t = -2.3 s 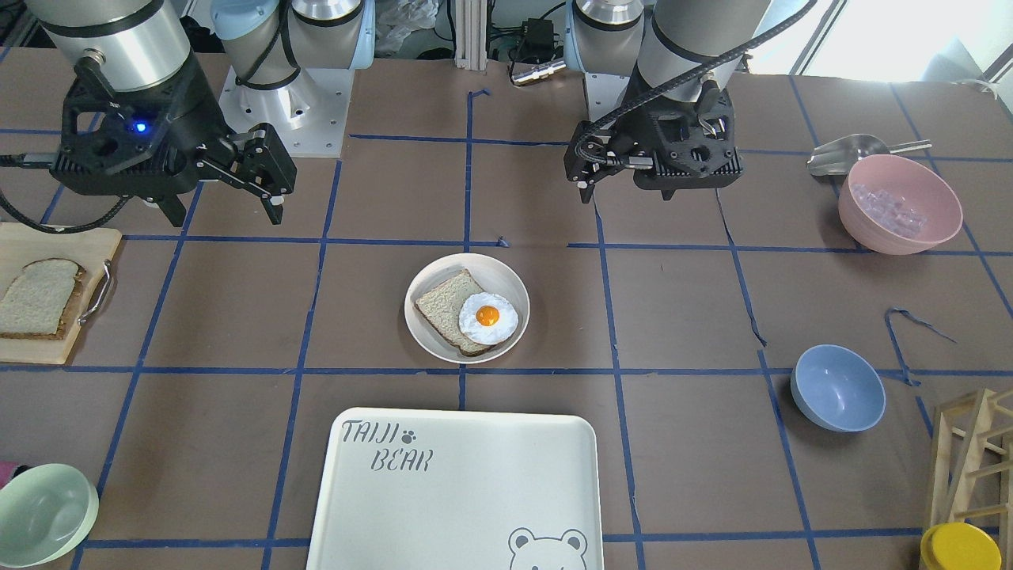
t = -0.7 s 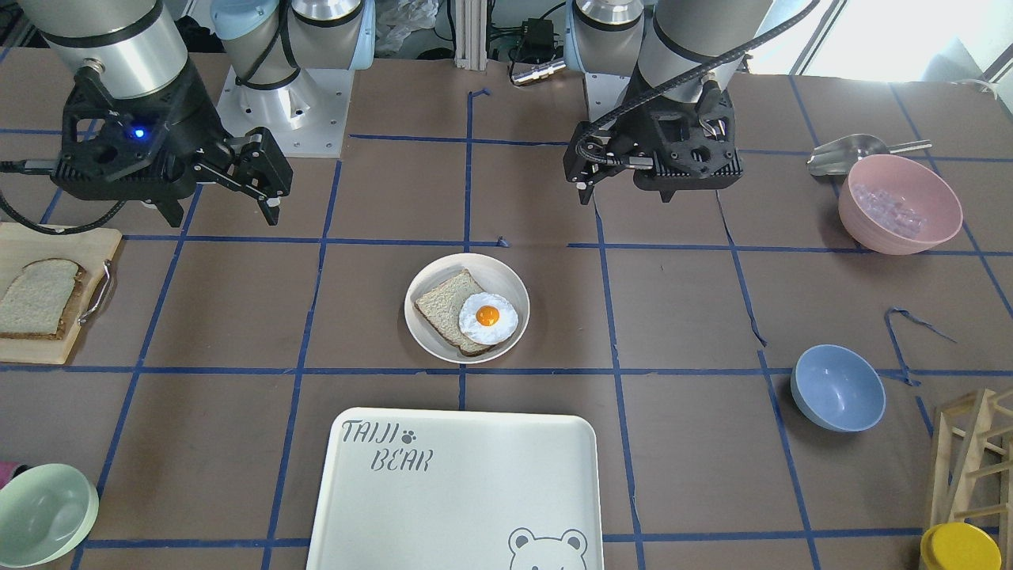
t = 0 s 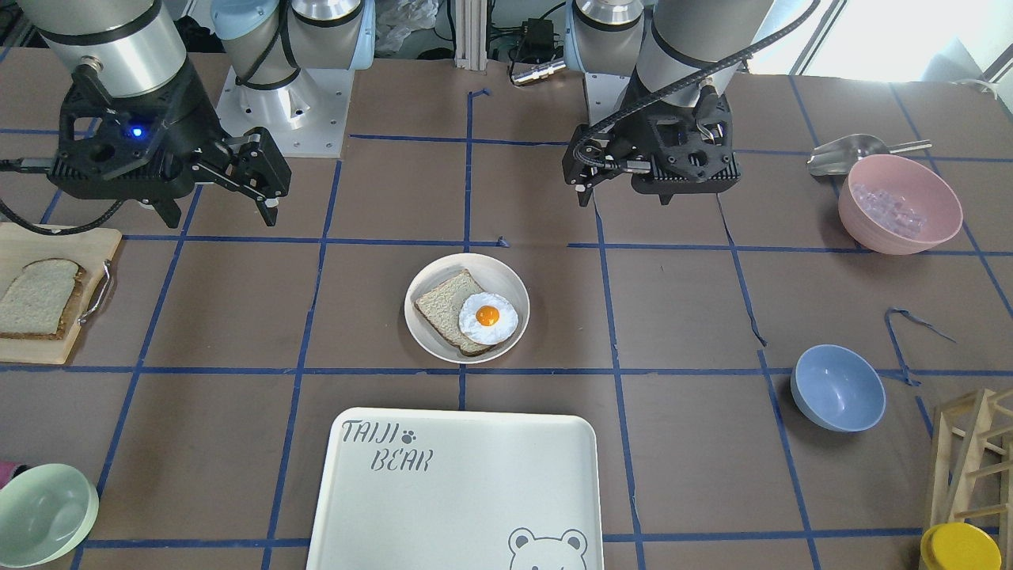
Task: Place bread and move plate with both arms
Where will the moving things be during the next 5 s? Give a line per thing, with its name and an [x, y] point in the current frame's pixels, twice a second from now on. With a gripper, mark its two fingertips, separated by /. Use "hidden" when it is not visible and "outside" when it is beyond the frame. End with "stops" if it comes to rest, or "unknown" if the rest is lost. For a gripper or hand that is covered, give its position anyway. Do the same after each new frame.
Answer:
loose bread slice: [36, 299] [36, 299] [36, 299] [36, 299] [36, 299] [36, 299] [36, 299] [33, 300] [23, 304] [13, 307] [24, 314]
robot's right gripper: [272, 220]/[185, 222] [268, 220]/[180, 221] [245, 214]/[156, 213] [136, 241]/[48, 237] [72, 268]/[4, 258] [82, 290]/[20, 283] [87, 303]/[30, 303] [82, 295]/[51, 295] [69, 291]/[65, 291] [54, 286]/[49, 286] [43, 286]/[39, 286]

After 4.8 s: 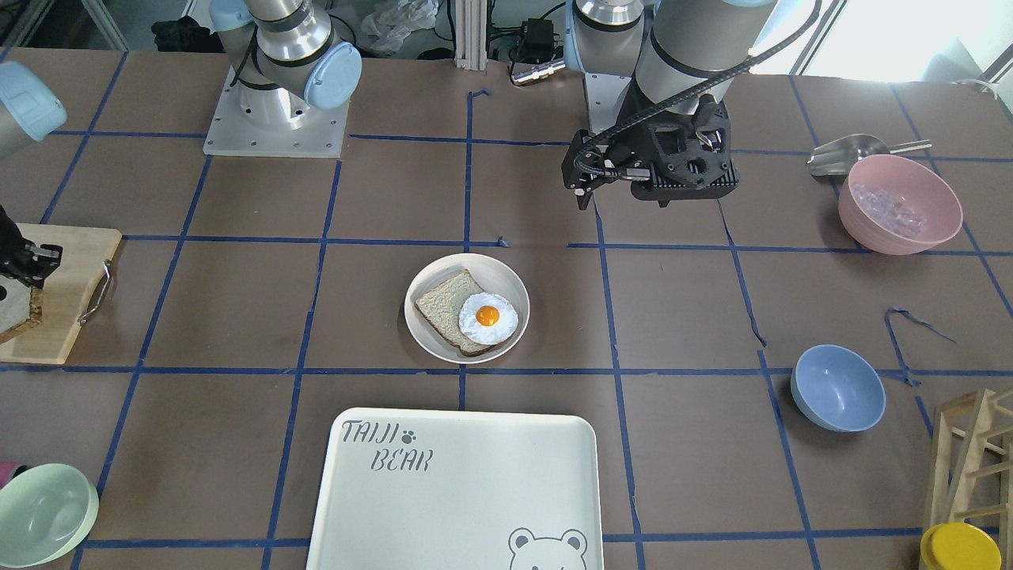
loose bread slice: [6, 309] [50, 322] [93, 335] [215, 327] [340, 319] [458, 310] stops
robot's left gripper: [658, 199]/[585, 202] [658, 199]/[586, 202] [658, 199]/[585, 202] [658, 199]/[586, 202] [657, 202]/[585, 205] [657, 204]/[585, 207] [656, 208]/[584, 210] [656, 213]/[585, 216] [626, 250]/[566, 253] [579, 280]/[533, 288] [548, 279]/[506, 289]
robot's right gripper: [45, 283]/[41, 283] [42, 286]/[38, 286] [204, 298]/[200, 297] [400, 274]/[396, 274] [481, 282]/[478, 281] [487, 281]/[484, 280] [488, 281]/[483, 280] [480, 291]/[427, 289] [338, 279]/[256, 287] [250, 209]/[159, 218] [247, 207]/[157, 215]

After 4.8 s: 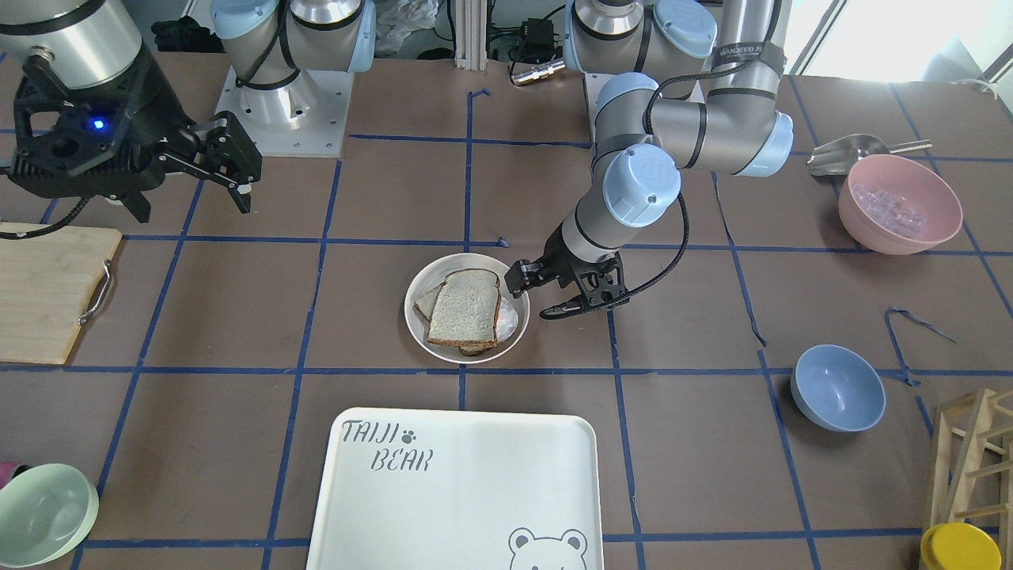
loose bread slice: [464, 309] [464, 309] [463, 311] [459, 319] [455, 327] [462, 387] [469, 450] [475, 494] stops
round white plate: [467, 309] [467, 309] [466, 311] [464, 321] [461, 330] [465, 391] [469, 456] [472, 500] stops
sandwich base bread slice: [456, 312] [456, 312] [455, 315] [452, 326] [450, 336] [453, 398] [458, 464] [461, 510] stops
fried egg: [488, 318] [488, 318] [487, 320] [486, 329] [484, 338] [490, 398] [496, 461] [500, 505] stops
robot's left gripper: [555, 281]/[513, 291] [541, 280]/[506, 288] [532, 284]/[512, 288] [522, 288]/[520, 288] [518, 296]/[516, 296] [535, 359]/[533, 360] [534, 441]/[532, 442] [542, 446]/[521, 457] [582, 355]/[527, 373] [657, 214]/[587, 217] [696, 182]/[619, 183]
robot's right gripper: [247, 209]/[156, 217] [248, 204]/[158, 211] [268, 199]/[179, 208] stops

